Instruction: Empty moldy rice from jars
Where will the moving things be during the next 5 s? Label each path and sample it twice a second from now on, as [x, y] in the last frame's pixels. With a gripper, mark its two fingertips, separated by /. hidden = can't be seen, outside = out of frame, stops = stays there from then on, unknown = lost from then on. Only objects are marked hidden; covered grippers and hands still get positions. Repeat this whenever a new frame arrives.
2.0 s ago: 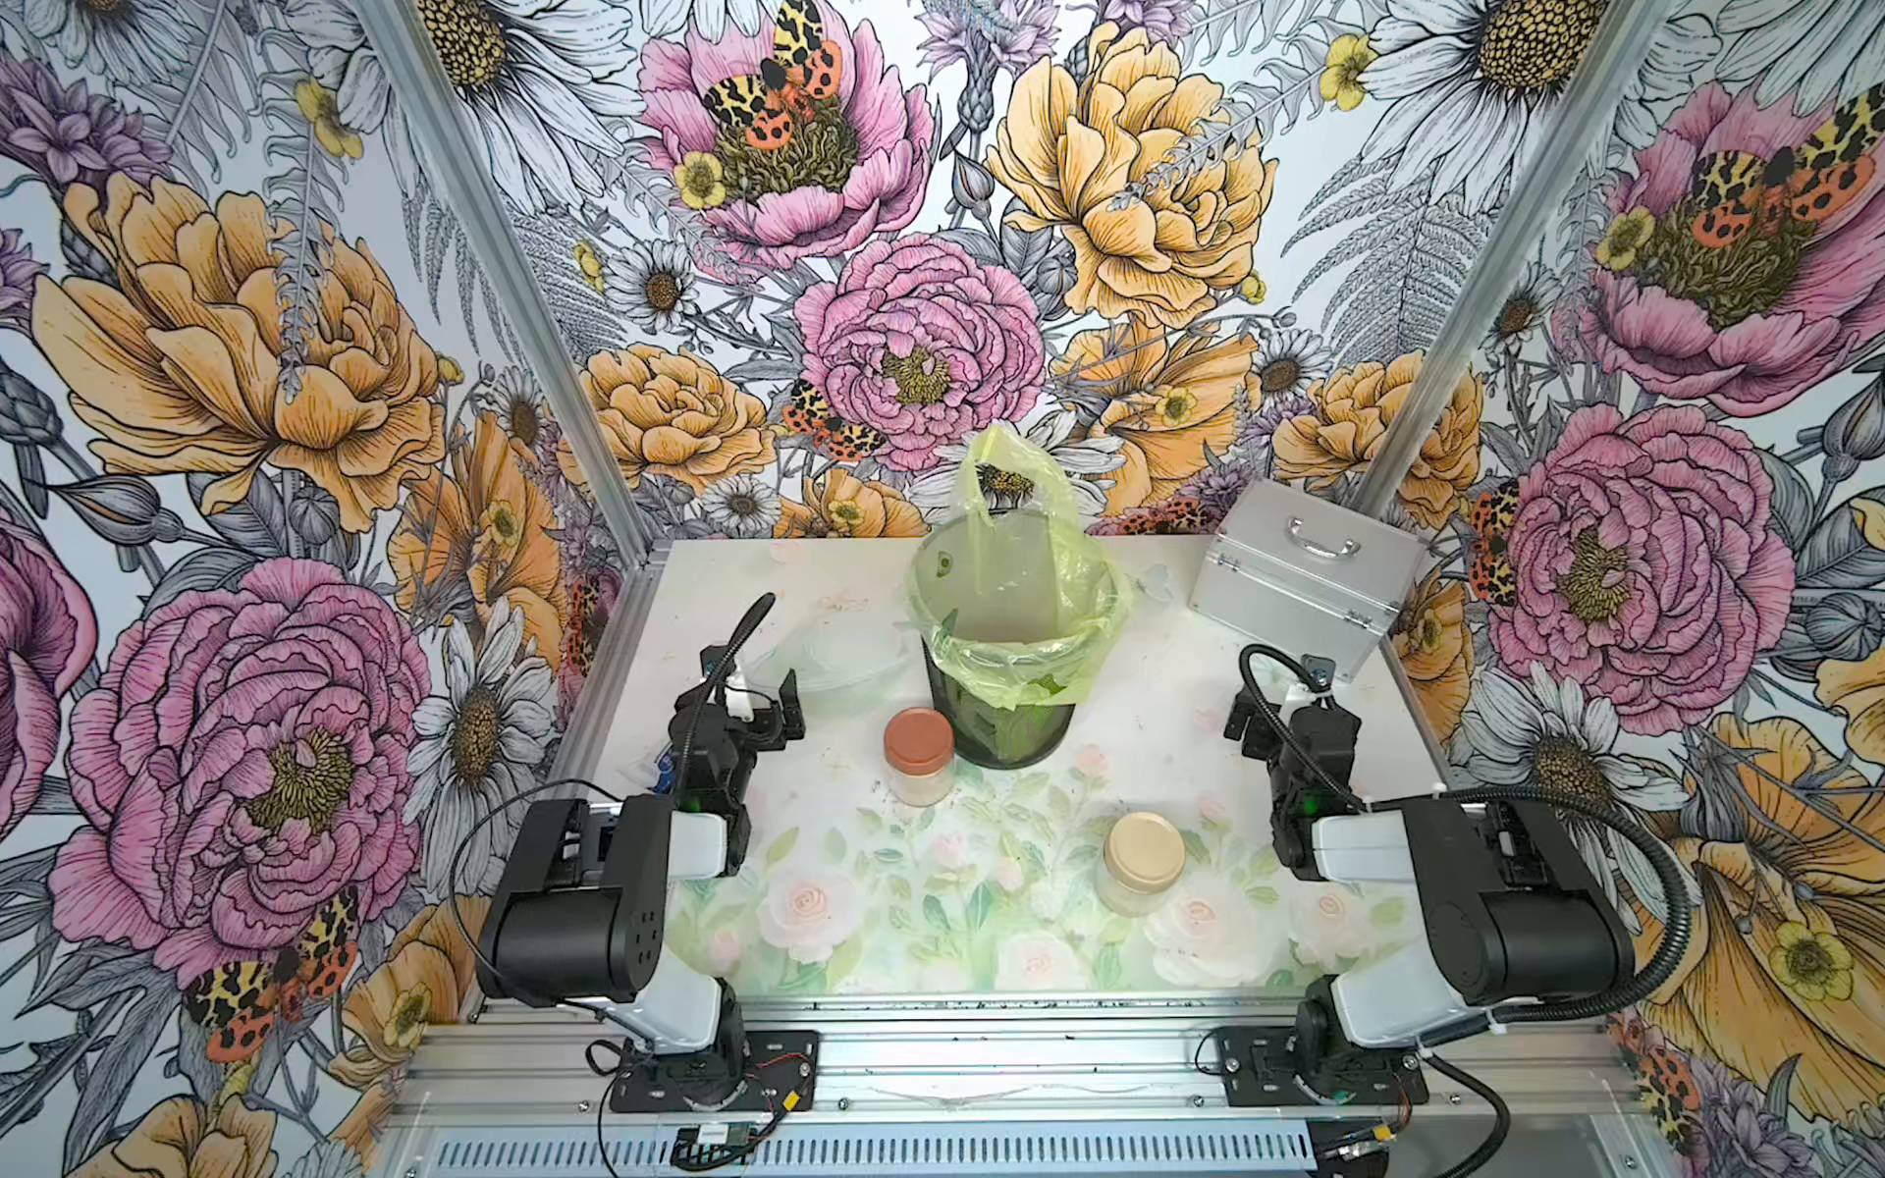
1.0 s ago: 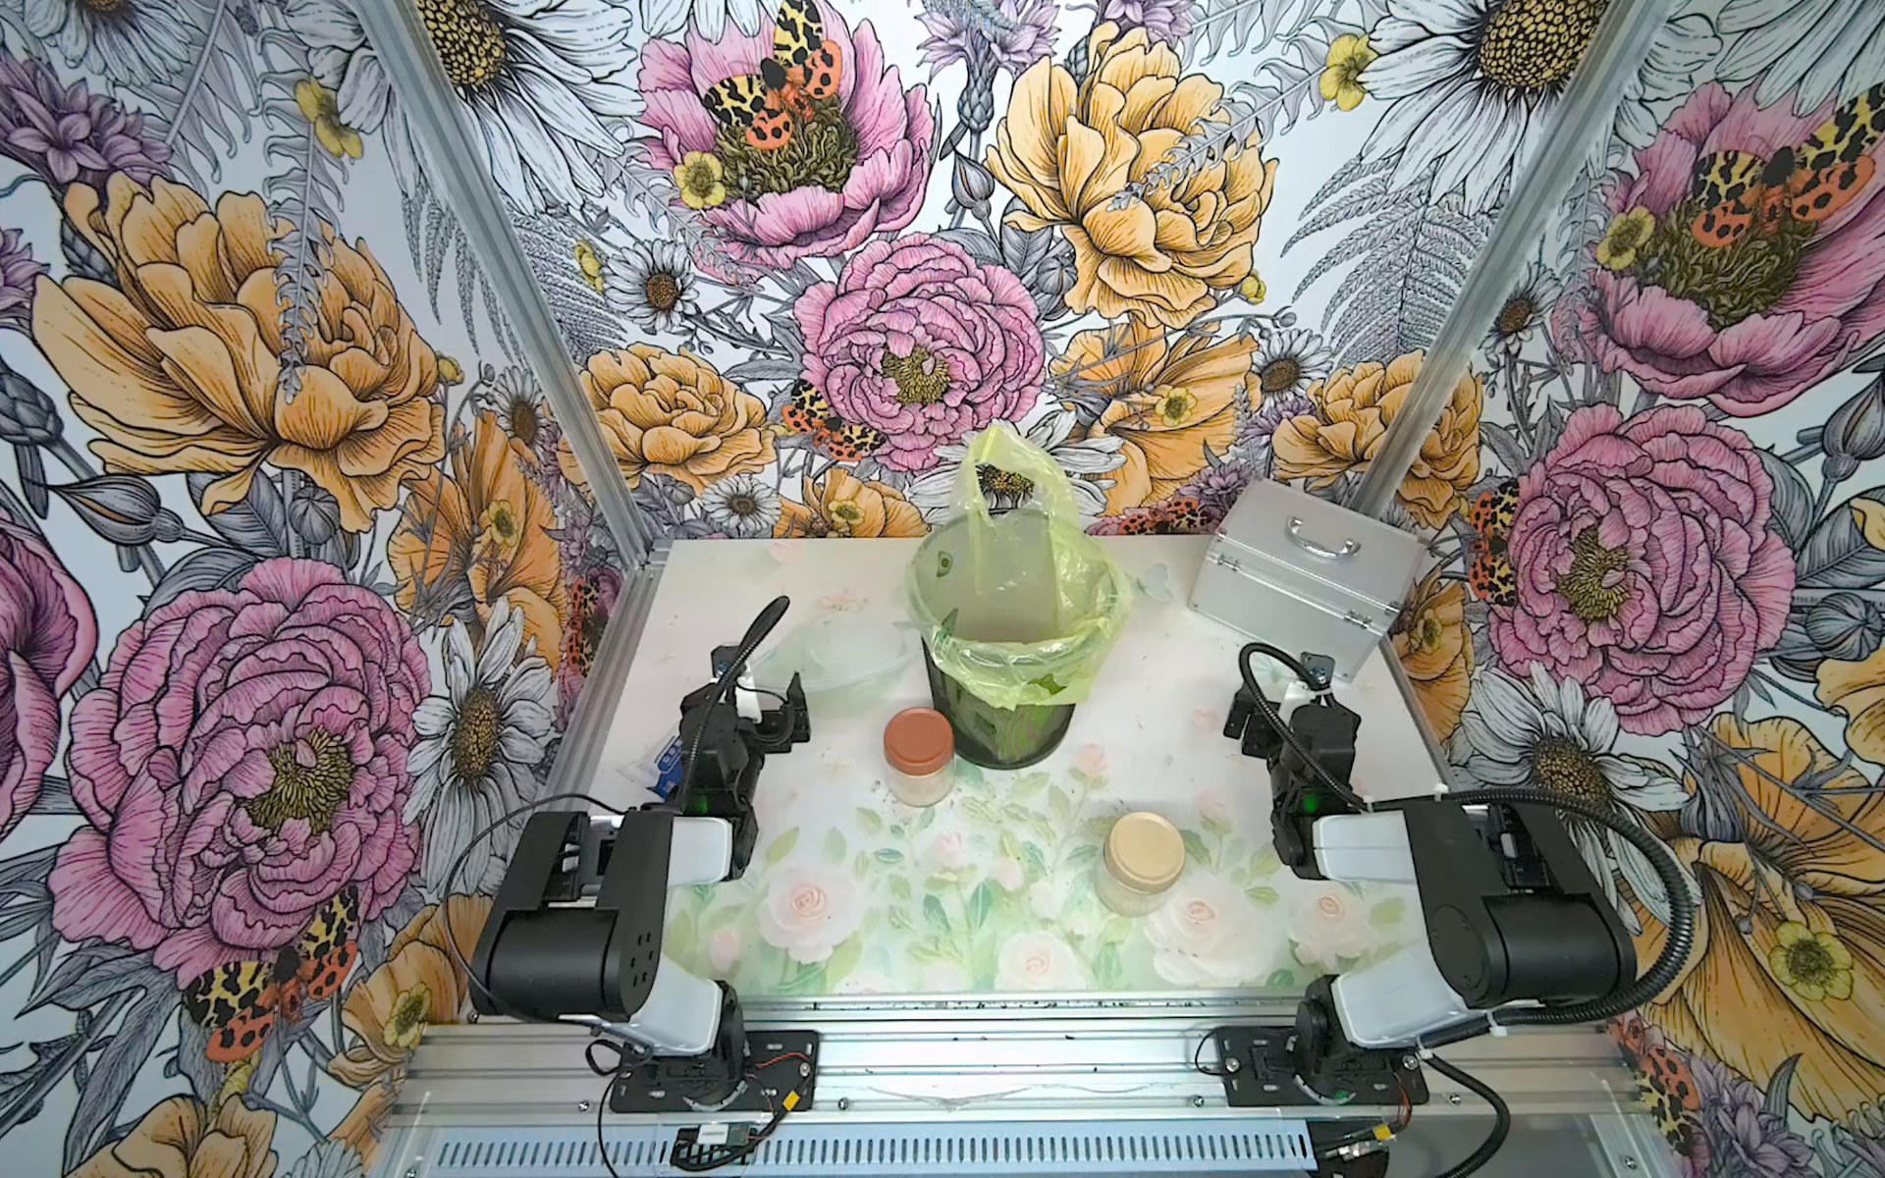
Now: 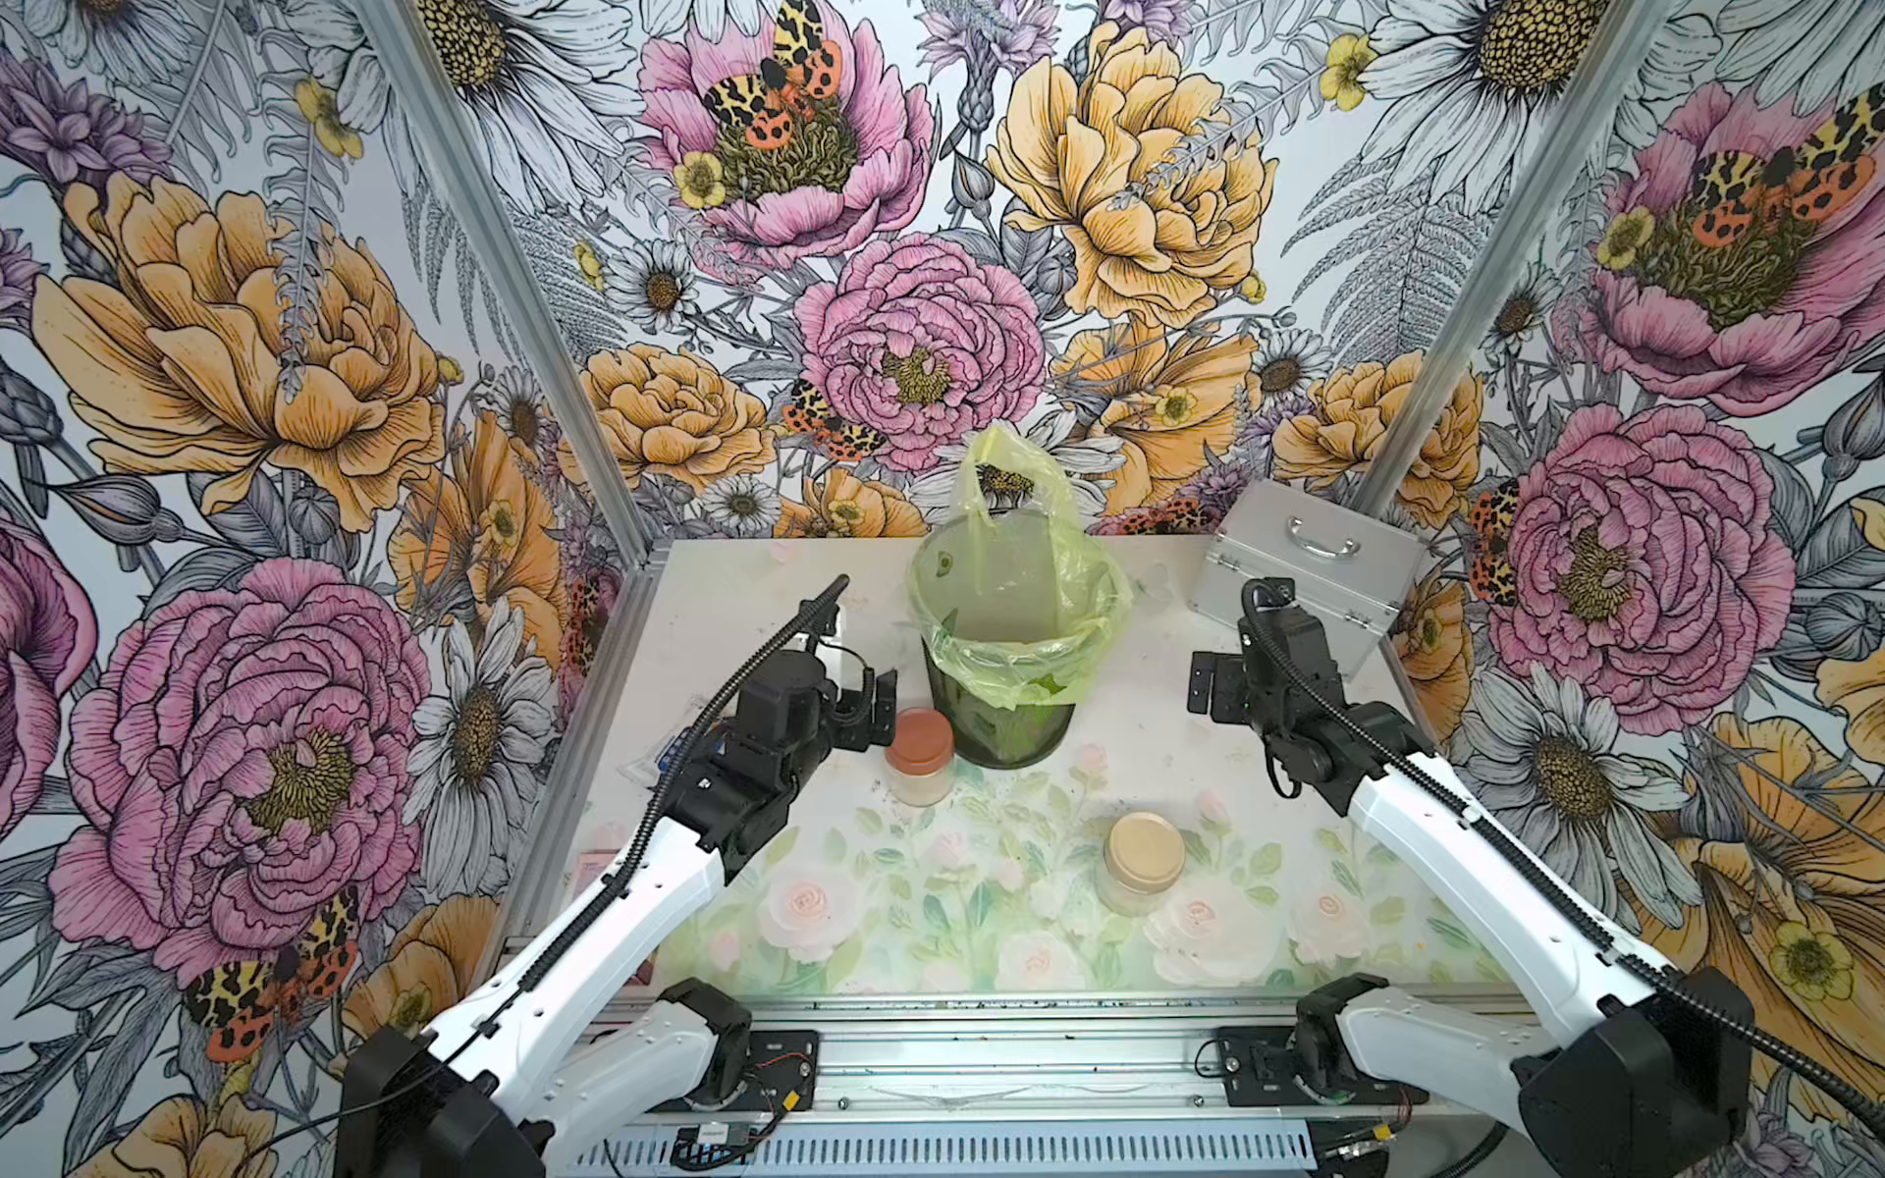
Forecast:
clear glass rice jar: [1137, 866] [1137, 866] [1137, 866] [1137, 866] [1137, 866] [1137, 866] [1137, 866] [1137, 866] [1150, 846] [1160, 810] [1157, 796]
beige jar lid: [1146, 848] [1146, 848] [1146, 848] [1146, 848] [1146, 848] [1146, 848] [1146, 848] [1146, 848] [1163, 825] [1178, 783] [1181, 770]
robot's left gripper: [811, 664]/[893, 676] [866, 709]/[943, 731] [928, 776]/[998, 807] [928, 808]/[997, 838] [932, 817]/[998, 846] [934, 815]/[1000, 844] [941, 811]/[1006, 840] [946, 810]/[1011, 839] [975, 795]/[1036, 836] [1012, 785]/[1063, 846] [1070, 785]/[1114, 868]
robot's right gripper: [1201, 666]/[1288, 671] [1184, 711]/[1277, 714] [1147, 796]/[1238, 790] [1105, 833]/[1193, 824] [1098, 855]/[1184, 846] [1096, 858]/[1179, 851] [1099, 866]/[1176, 859] [1100, 865]/[1172, 858] [1109, 831]/[1184, 828] [1115, 796]/[1193, 795] [1109, 778]/[1187, 781]

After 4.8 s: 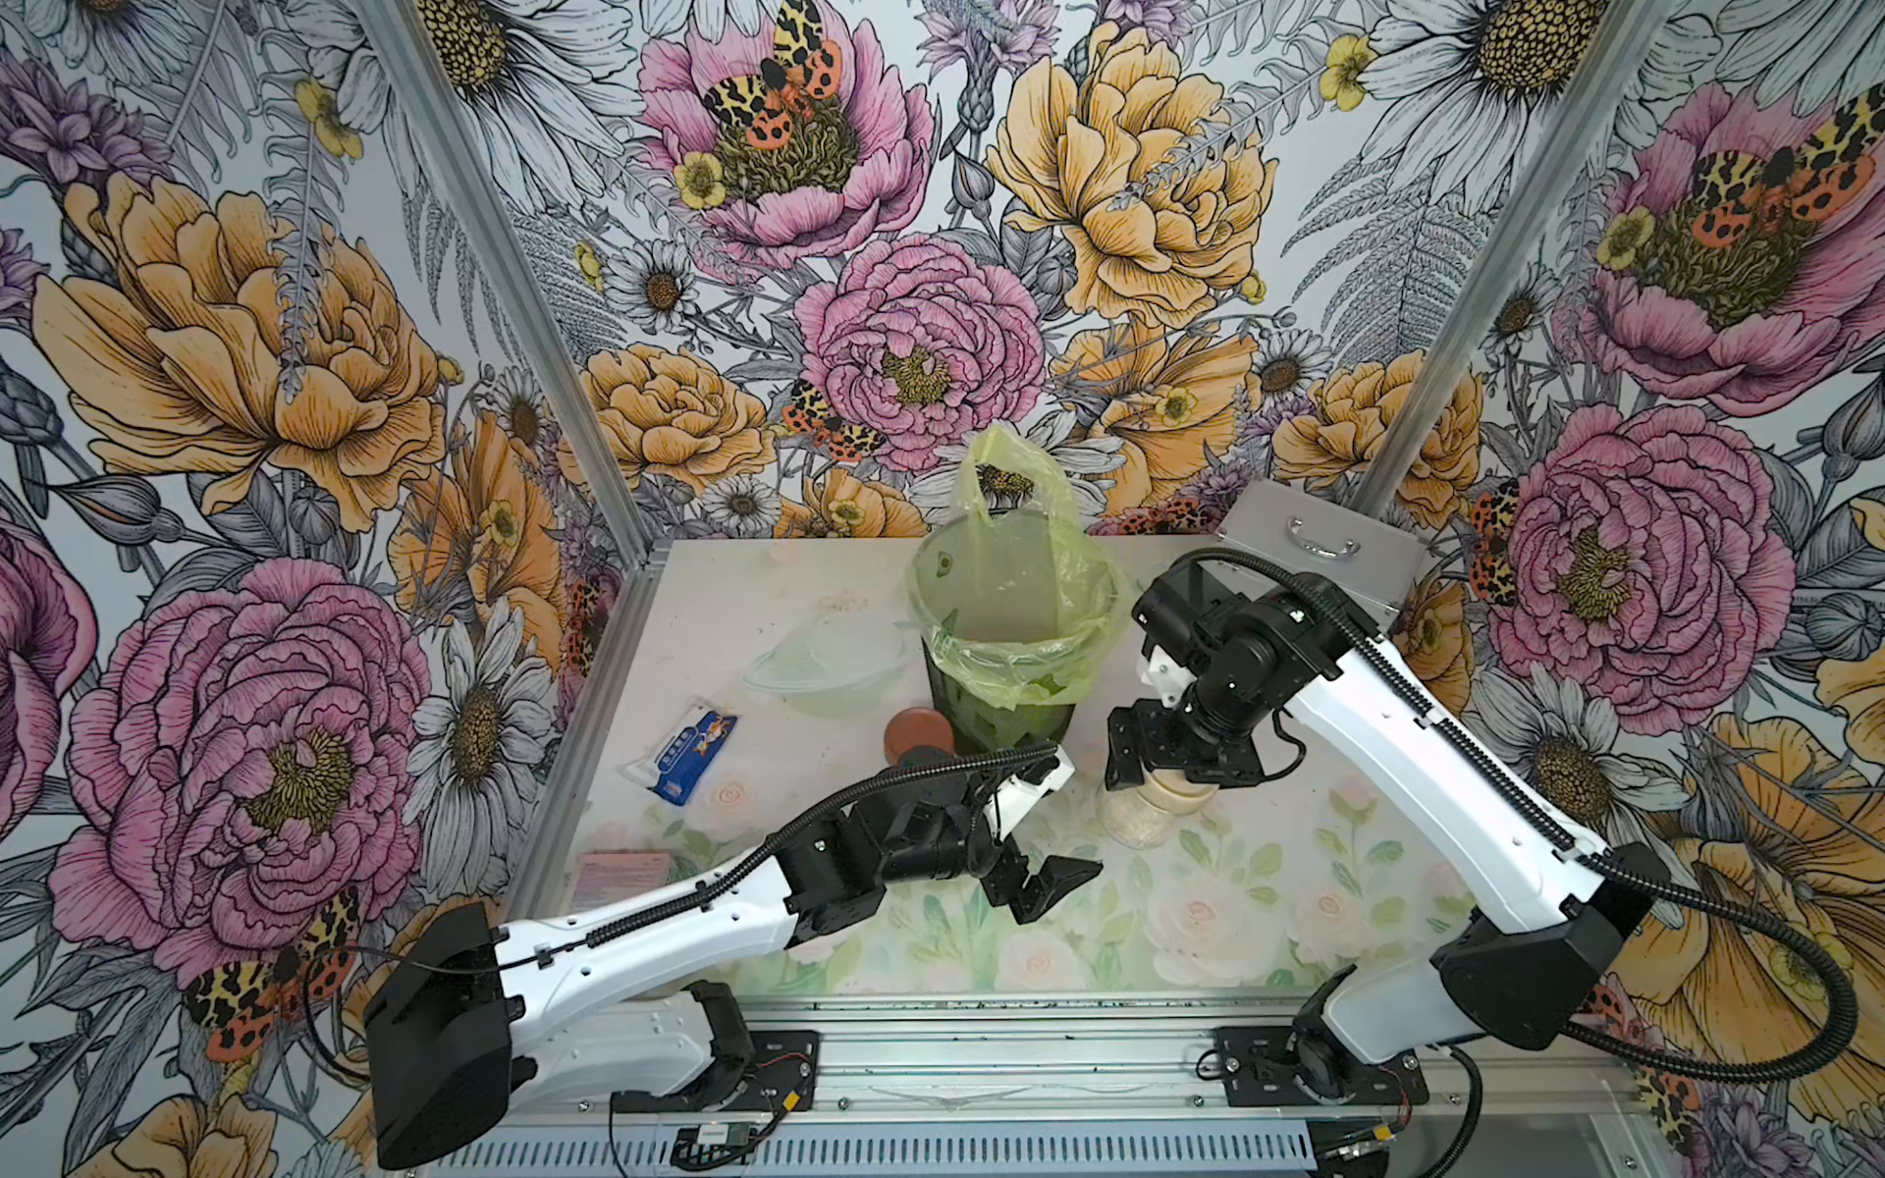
clear glass rice jar: [1160, 798] [1150, 791] [1140, 781] [1134, 768] [1128, 762] [1122, 757] [1120, 751] [1119, 749] [1117, 746] [1107, 739] [1095, 741]
beige jar lid: [1181, 772] [1179, 768] [1175, 761] [1169, 748] [1166, 742] [1161, 734] [1160, 728] [1158, 723] [1156, 720] [1143, 711] [1125, 713]
robot's left gripper: [1054, 792]/[1098, 869] [1097, 767]/[1141, 850] [1118, 743]/[1164, 827] [1119, 722]/[1166, 802] [1114, 719]/[1160, 798] [1114, 721]/[1156, 790] [1116, 715]/[1159, 782] [1117, 712]/[1160, 778] [1112, 708]/[1156, 774] [1097, 694]/[1144, 757] [1079, 713]/[1126, 773]
robot's right gripper: [1113, 784]/[1191, 785] [1106, 774]/[1183, 779] [1102, 774]/[1180, 781] [1092, 754]/[1168, 765] [1088, 748]/[1163, 760] [1084, 742]/[1158, 754] [1086, 734]/[1159, 747] [1086, 728]/[1158, 741] [1083, 725]/[1156, 738] [1072, 716]/[1153, 735] [1076, 703]/[1158, 726]

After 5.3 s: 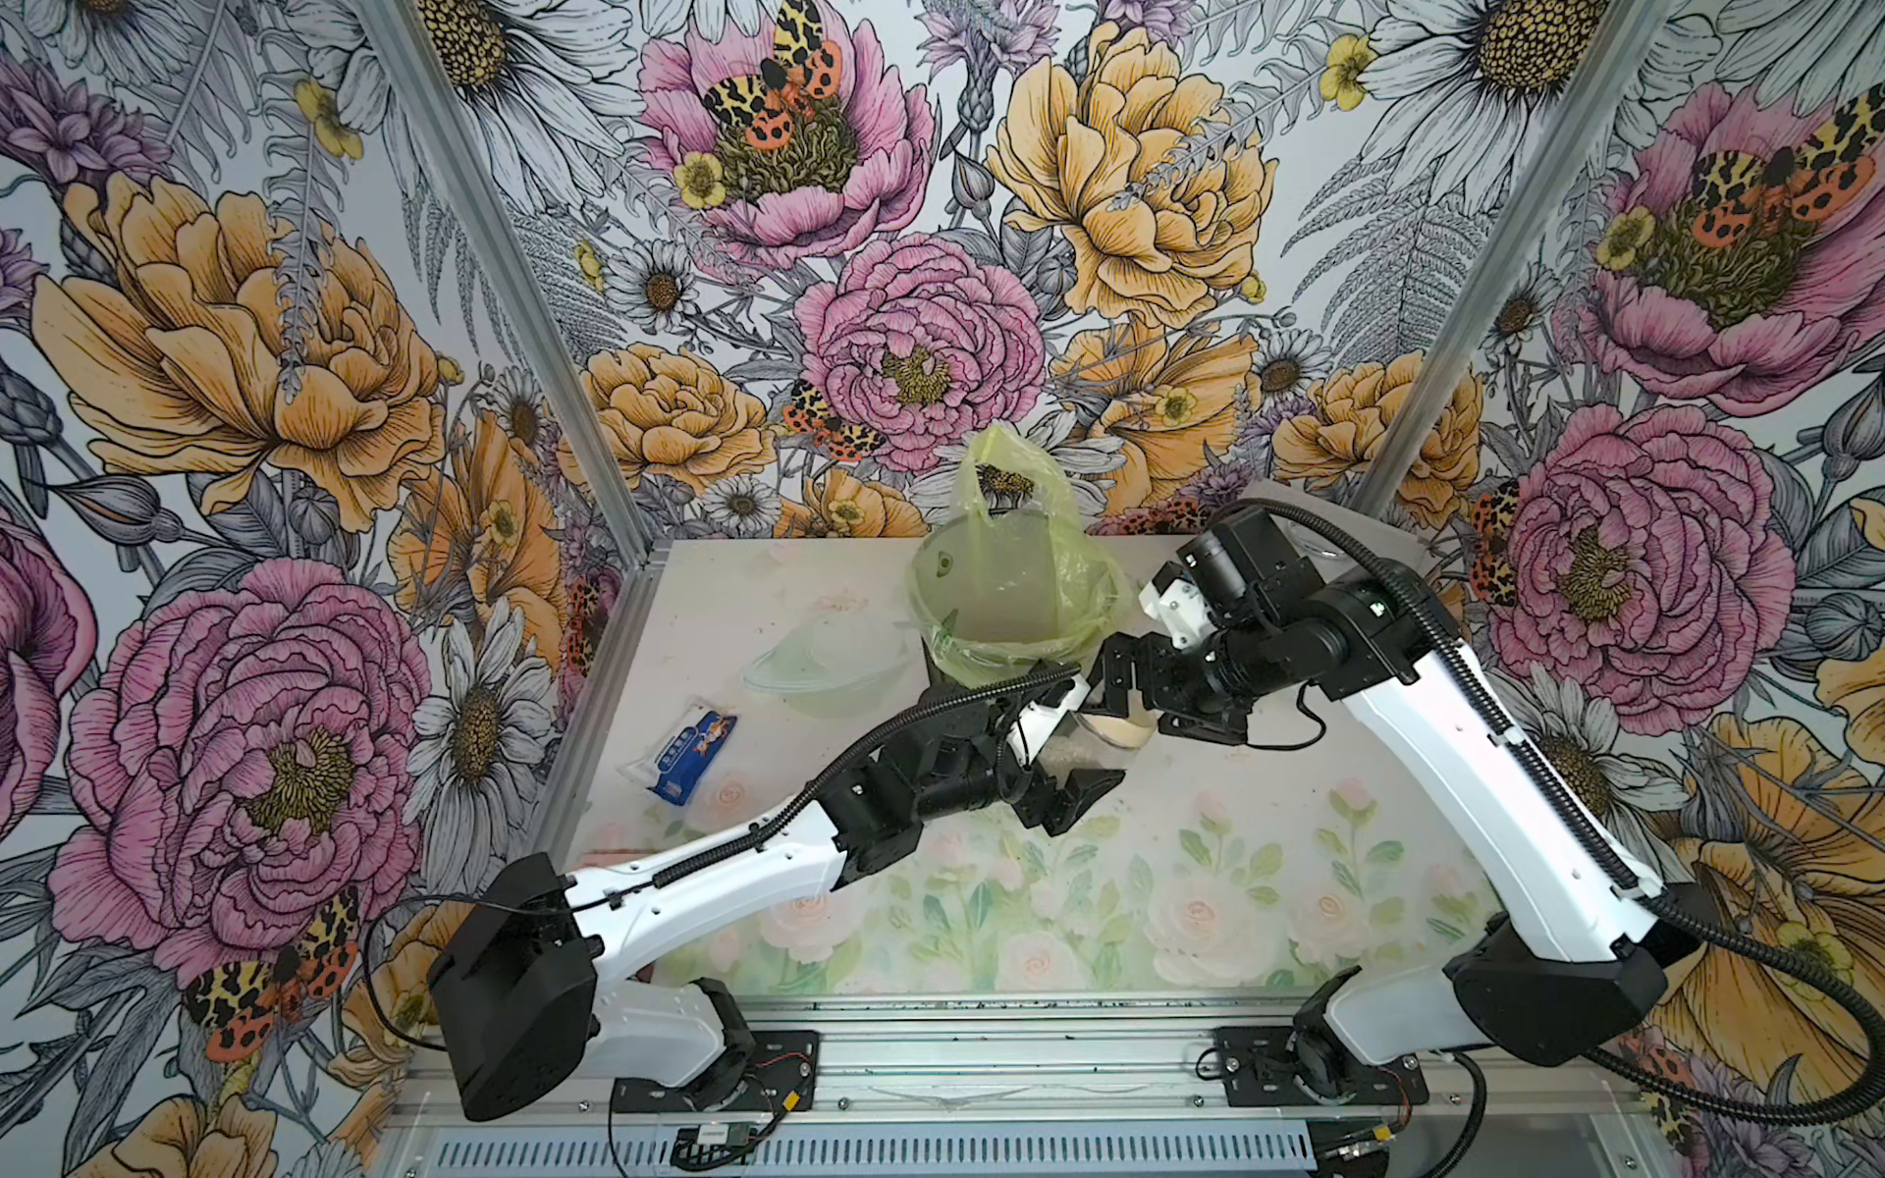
clear glass rice jar: [1090, 745] [1075, 745] [1066, 738] [1050, 717] [1030, 698] [1028, 698] [1026, 698] [1021, 698] [1015, 698] [1009, 692] [1004, 666]
beige jar lid: [1116, 719] [1102, 719] [1092, 711] [1072, 686] [1049, 663] [1049, 663] [1049, 663] [1045, 663] [1039, 663] [1034, 656] [1037, 627]
robot's left gripper: [1074, 716]/[1122, 777] [1058, 719]/[1106, 777] [1051, 712]/[1100, 771] [1035, 693]/[1089, 749] [1010, 672]/[1073, 723] [1008, 669]/[1072, 718] [1008, 665]/[1073, 714] [1005, 668]/[1069, 717] [1001, 671]/[1065, 719] [1002, 674]/[1055, 730] [1004, 647]/[1041, 704]
robot's right gripper: [1076, 706]/[1156, 726] [1064, 716]/[1133, 731] [1087, 715]/[1156, 726] [1091, 674]/[1159, 693] [1044, 662]/[1115, 679] [1034, 649]/[1104, 666] [1012, 652]/[1082, 666] [1005, 648]/[1069, 659] [1004, 653]/[1063, 661] [1006, 665]/[1061, 663] [1019, 631]/[1067, 621]

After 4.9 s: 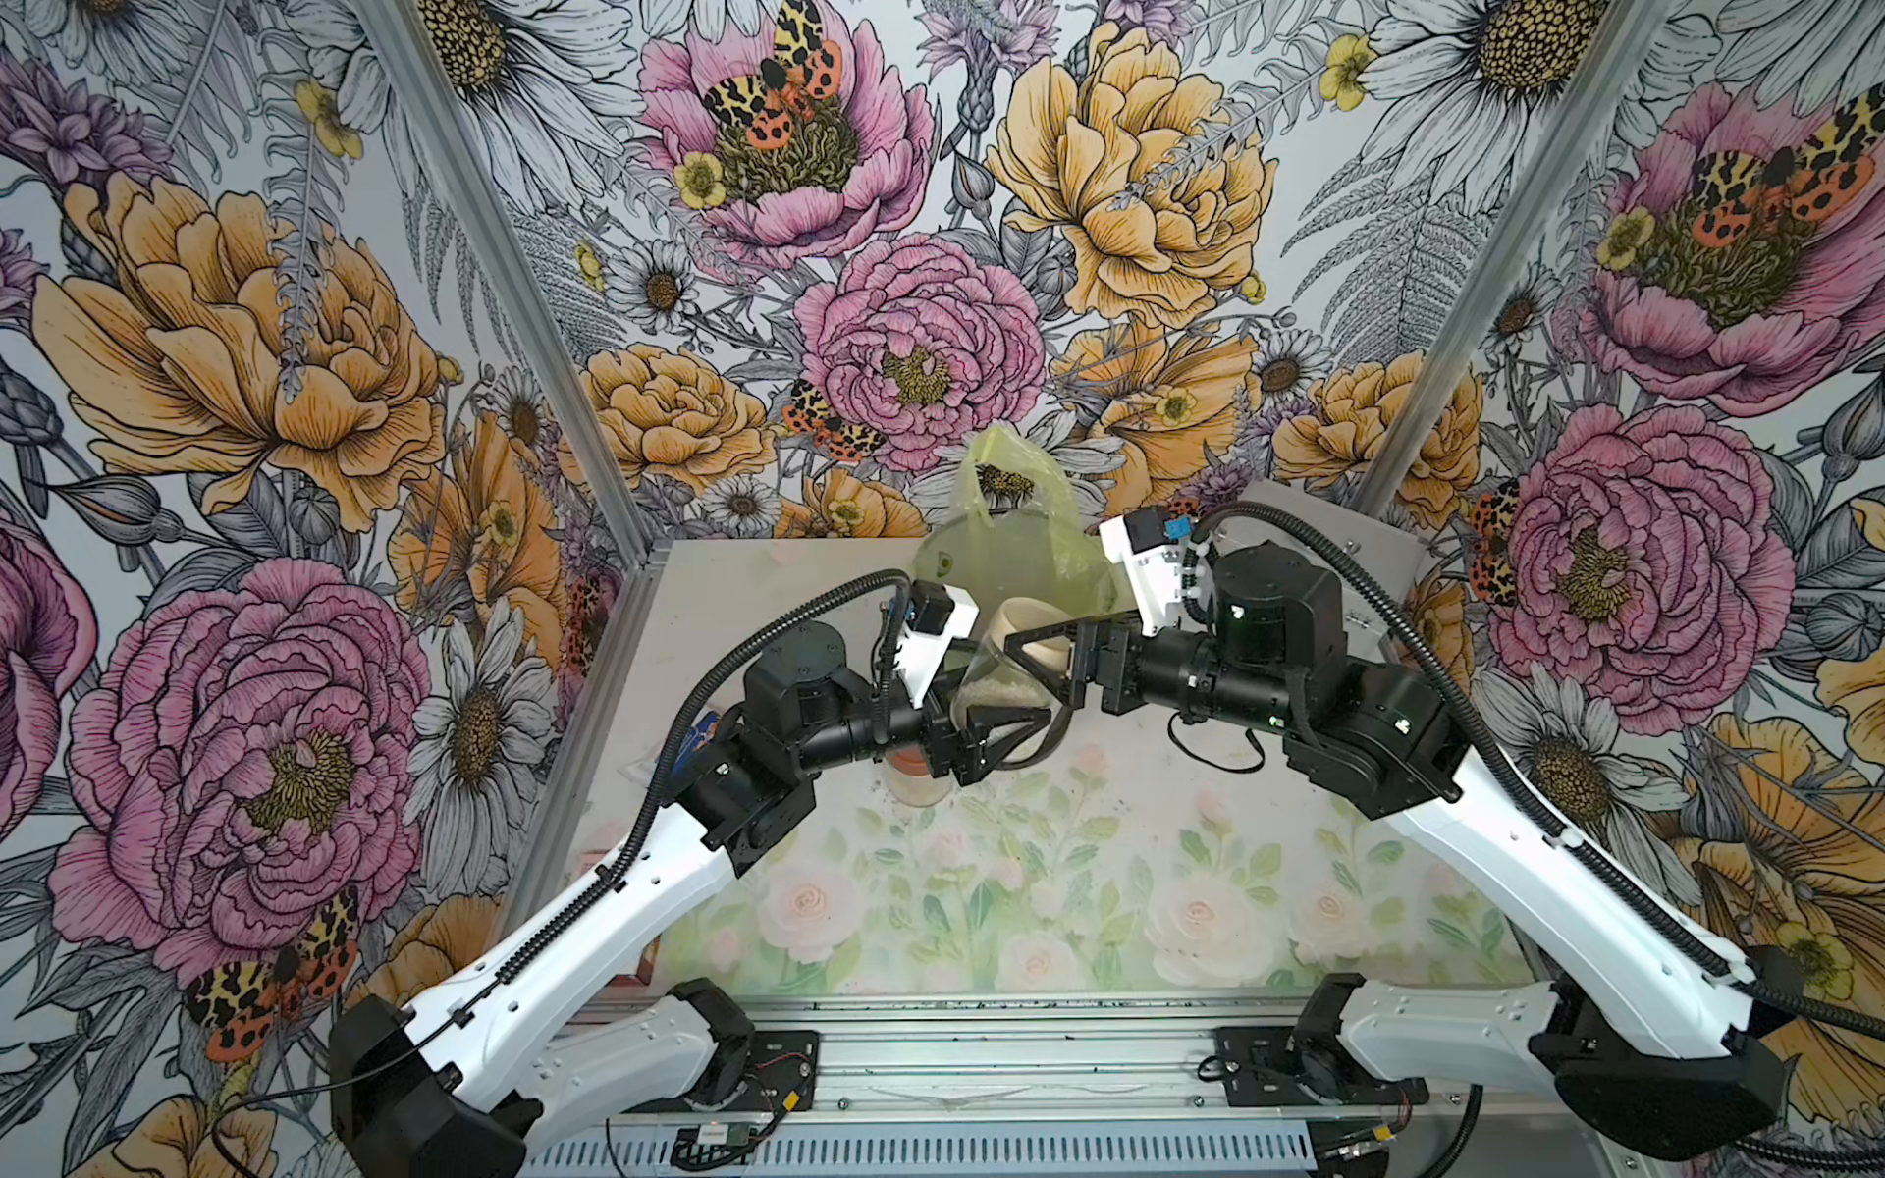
clear glass rice jar: [1004, 669] [1004, 657] [1004, 648] [1010, 639] [998, 633] [983, 613] [982, 595] [986, 582] [987, 570] stops
beige jar lid: [1037, 630] [1040, 614] [1037, 592] [1054, 551] [1140, 571] [1175, 627] hidden hidden [1225, 801] stops
robot's left gripper: [1006, 653]/[1046, 712] [1000, 641]/[1034, 695] [997, 625]/[1034, 681] [995, 618]/[1033, 677] [986, 612]/[1026, 667] [968, 588]/[1012, 639] [969, 571]/[1014, 614] [971, 566]/[1016, 606] [975, 554]/[1020, 591] [968, 570]/[1020, 593] [963, 554]/[1022, 562]
robot's right gripper: [1011, 642]/[1061, 633] [1034, 620]/[1079, 611] [1016, 599]/[1060, 593] [1032, 555]/[1075, 560] [1107, 563]/[1154, 584] [1172, 664]/[1227, 692] [1202, 748]/[1263, 778] [1197, 779]/[1258, 807] [1191, 781]/[1264, 814] [1176, 696]/[1254, 720] [1151, 608]/[1230, 629]

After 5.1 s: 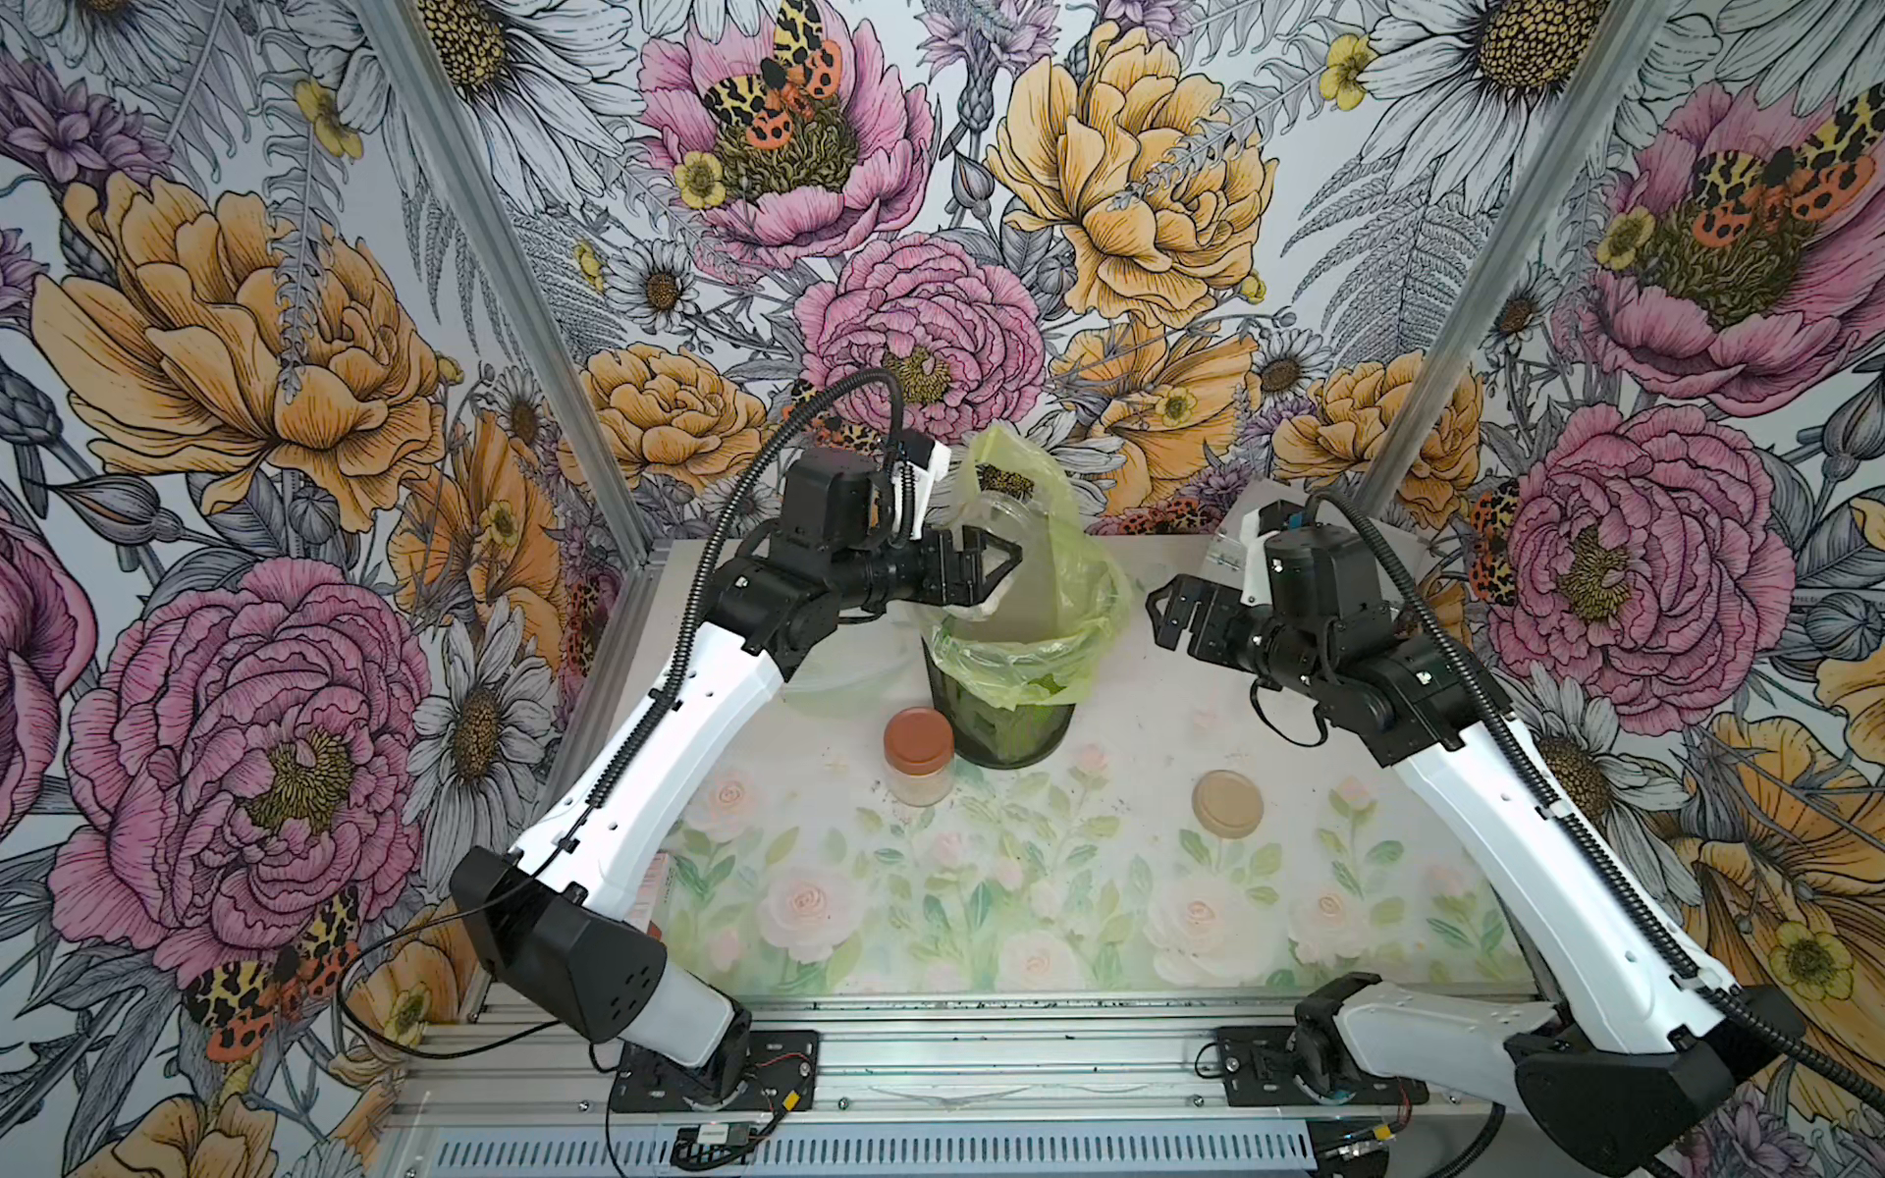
bin with green bag: [1013, 630] [1013, 630] [1013, 630] [1013, 630] [1013, 630] [1013, 630] [1013, 630] [1014, 631] [1016, 633] [1000, 636] [964, 636]
robot's left gripper: [958, 549]/[1017, 553] [957, 556]/[1016, 540] [952, 563]/[1001, 520] [968, 570]/[1004, 512] [976, 584]/[1009, 518] [980, 594]/[1015, 528] [973, 600]/[1012, 535] [960, 620]/[1005, 558] [953, 618]/[1001, 560] stops
robot's right gripper: [1150, 600]/[1229, 622] [1121, 597]/[1200, 614] [1110, 597]/[1188, 614] [1107, 615]/[1183, 634] [1106, 622]/[1181, 641] [1117, 616]/[1192, 639] [1115, 610]/[1188, 634] [1160, 596]/[1229, 631] [1128, 621]/[1188, 655] [1075, 629]/[1131, 659] [1036, 652]/[1093, 676]

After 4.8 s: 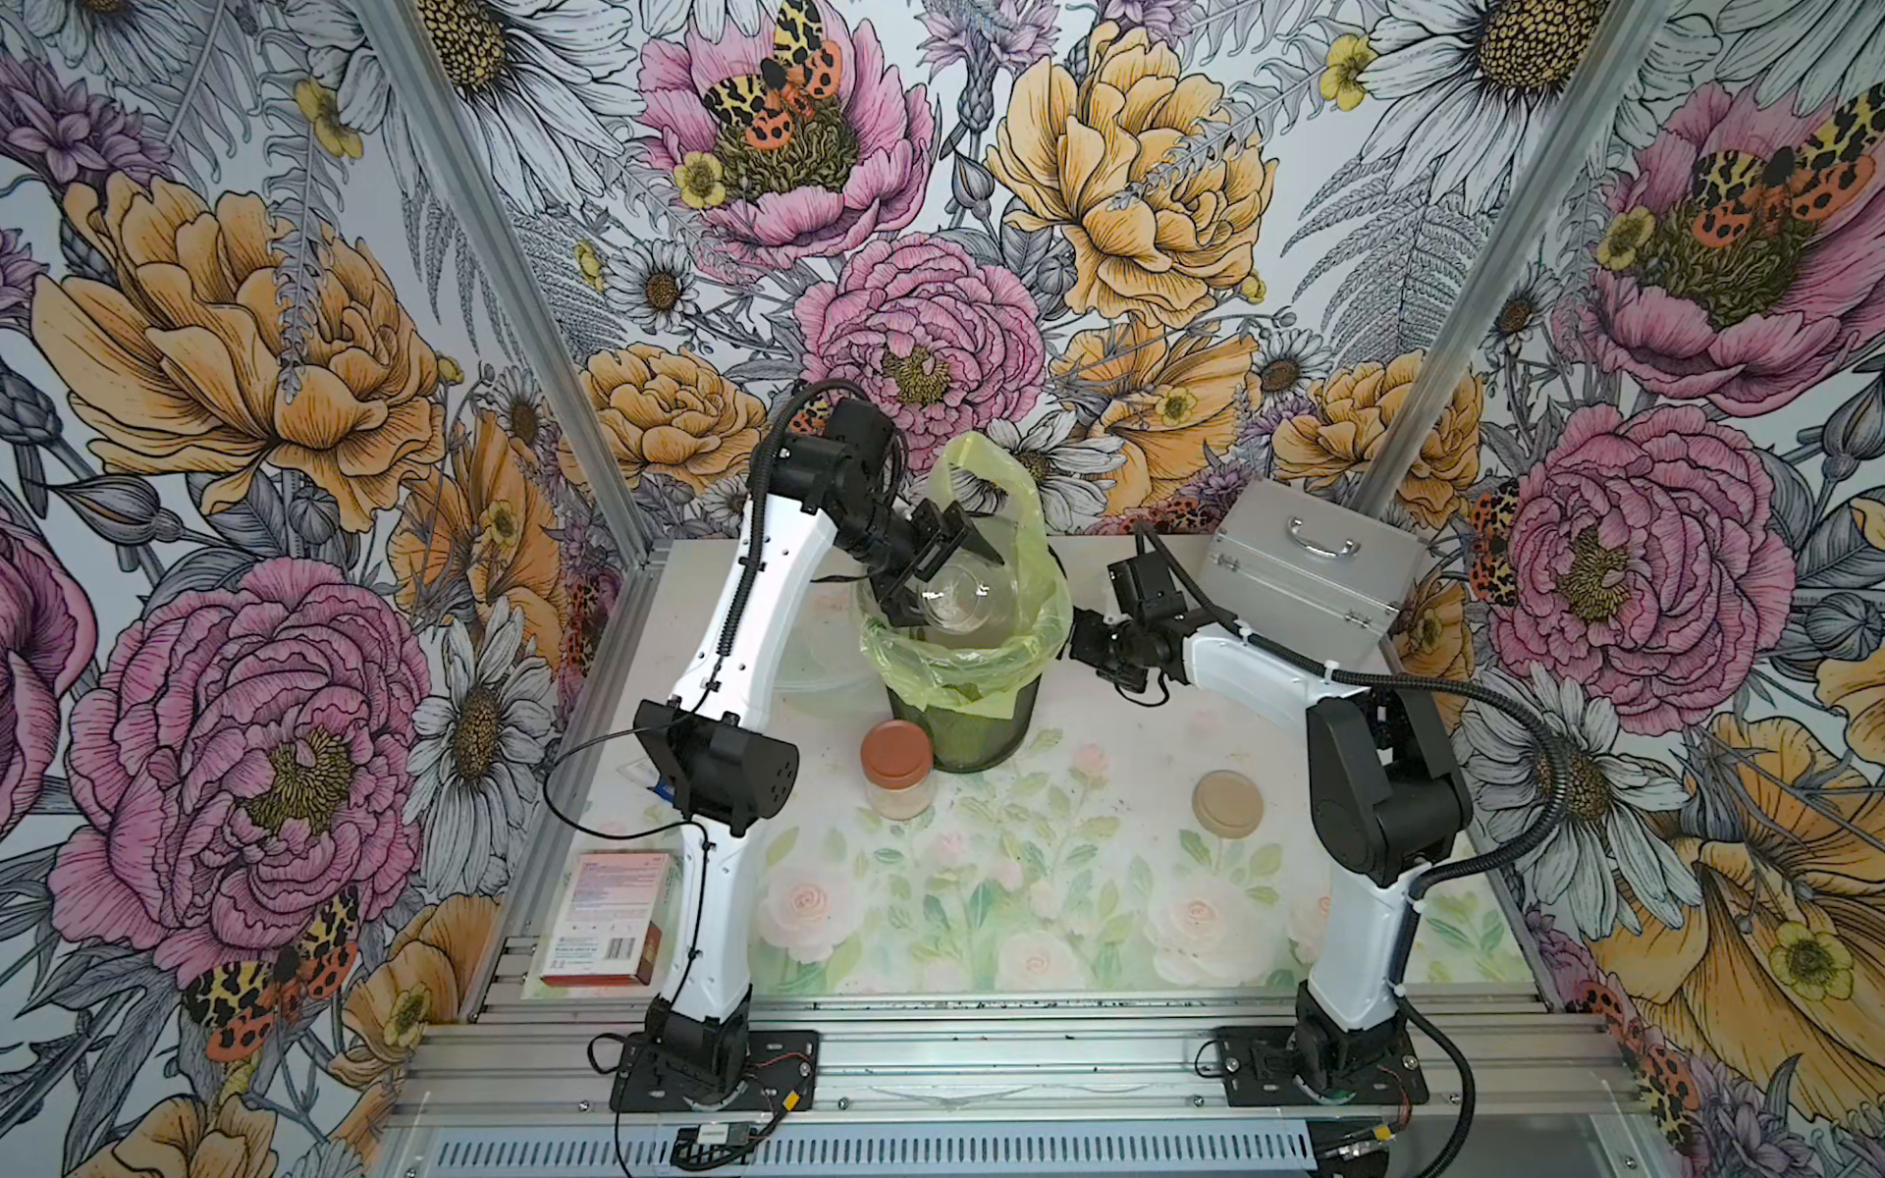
clear glass rice jar: [963, 592] [934, 586] [938, 589] [950, 589] [943, 578] [930, 571] [938, 561] [939, 560] [944, 543] [951, 557] [935, 568]
robot's left gripper: [951, 618]/[1000, 561] [913, 608]/[962, 554] [913, 606]/[967, 558] [906, 601]/[959, 553] [920, 598]/[972, 548] [926, 600]/[975, 546] [927, 598]/[973, 539] [932, 615]/[979, 558] [936, 621]/[980, 558] [942, 588]/[982, 525] [939, 590]/[980, 528]
robot's right gripper: [1041, 641]/[1098, 666] [1041, 664]/[1098, 688] [1045, 666]/[1103, 691] [1048, 669]/[1106, 694] [1059, 647]/[1117, 673] [1082, 614]/[1141, 642] [1083, 613]/[1143, 641] [1085, 617]/[1145, 644] [1088, 626]/[1149, 653] [1090, 624]/[1151, 651] [1091, 596]/[1150, 624]

